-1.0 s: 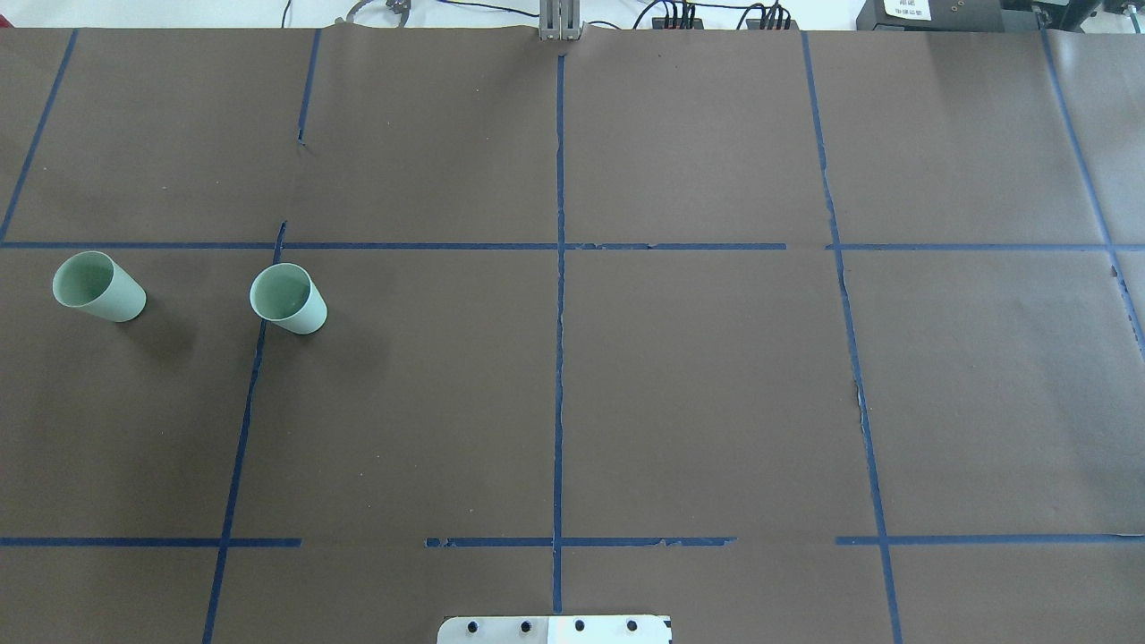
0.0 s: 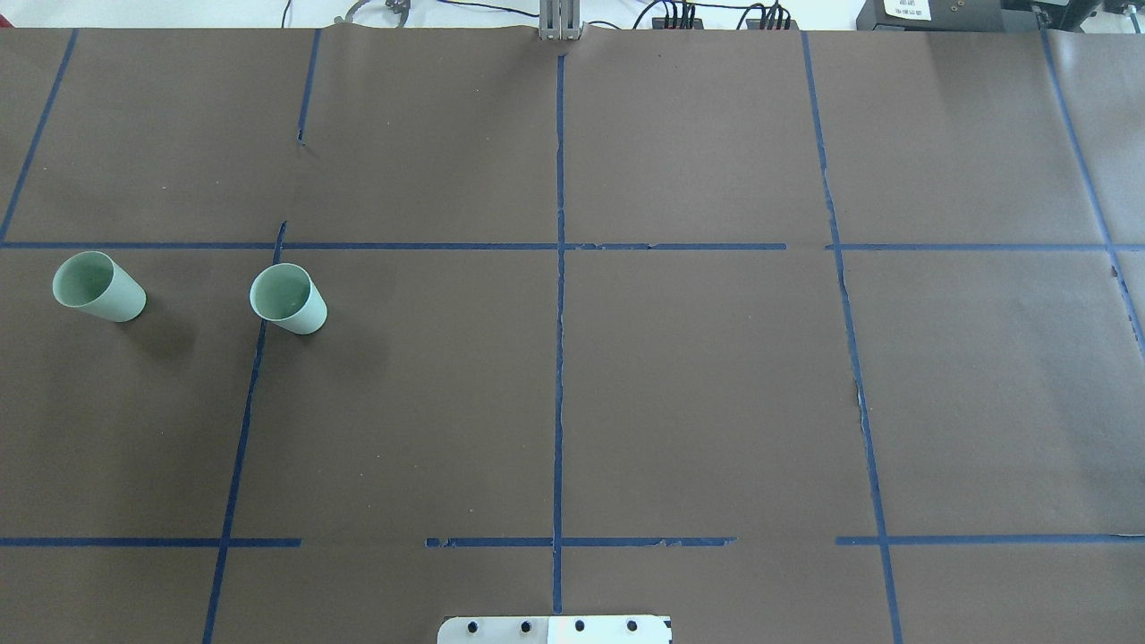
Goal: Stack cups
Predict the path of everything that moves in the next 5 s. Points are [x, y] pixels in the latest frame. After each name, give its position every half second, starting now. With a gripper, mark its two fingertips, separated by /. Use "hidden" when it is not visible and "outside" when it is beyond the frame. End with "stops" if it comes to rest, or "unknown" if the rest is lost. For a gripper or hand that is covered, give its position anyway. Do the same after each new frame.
pale green cup: [100, 288] [100, 288] [100, 288] [100, 288] [100, 288] [100, 288] [99, 289] [128, 254] [175, 213] [231, 229] [272, 243]
robot's left gripper: outside outside outside/[1, 228] outside/[50, 256] [1, 272]/[66, 270] [31, 287]/[84, 287] [66, 289]/[72, 289] [96, 260]/[97, 260] [148, 215]/[150, 215] [227, 238]/[229, 238] [242, 257]/[244, 256]

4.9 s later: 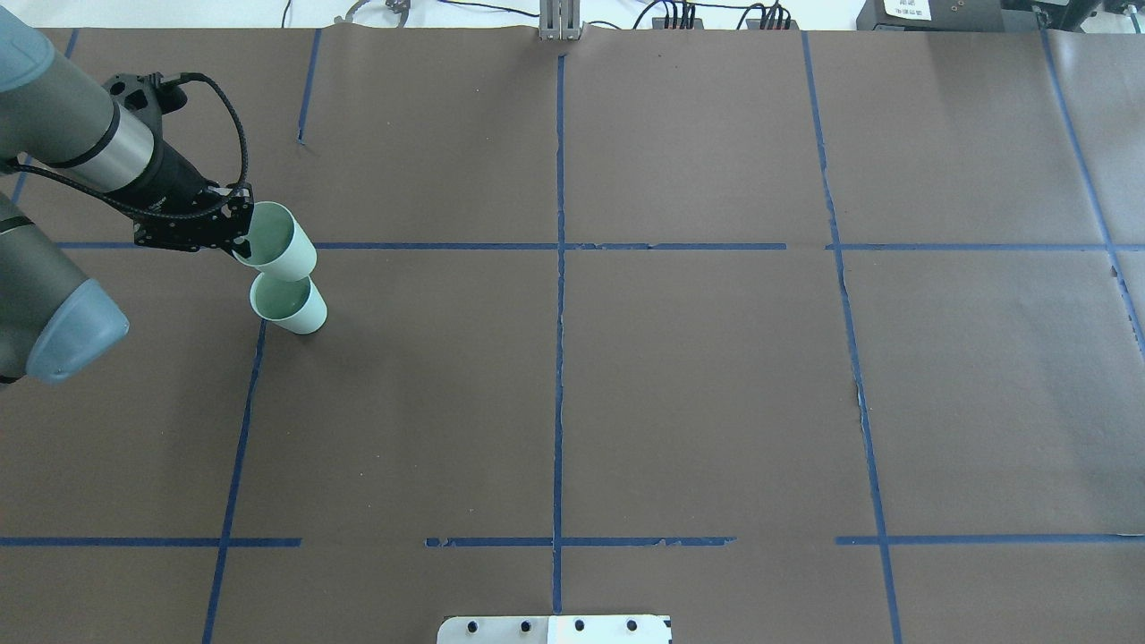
pale green cup: [274, 241] [265, 251] [259, 263] [273, 282] [283, 293] stops
robot's left gripper: [242, 254]/[244, 254] [230, 265]/[232, 264] [224, 275]/[226, 274] [227, 280]/[230, 279] [223, 285]/[240, 280] [198, 277]/[244, 269] [8, 216]/[61, 221] outside outside outside outside

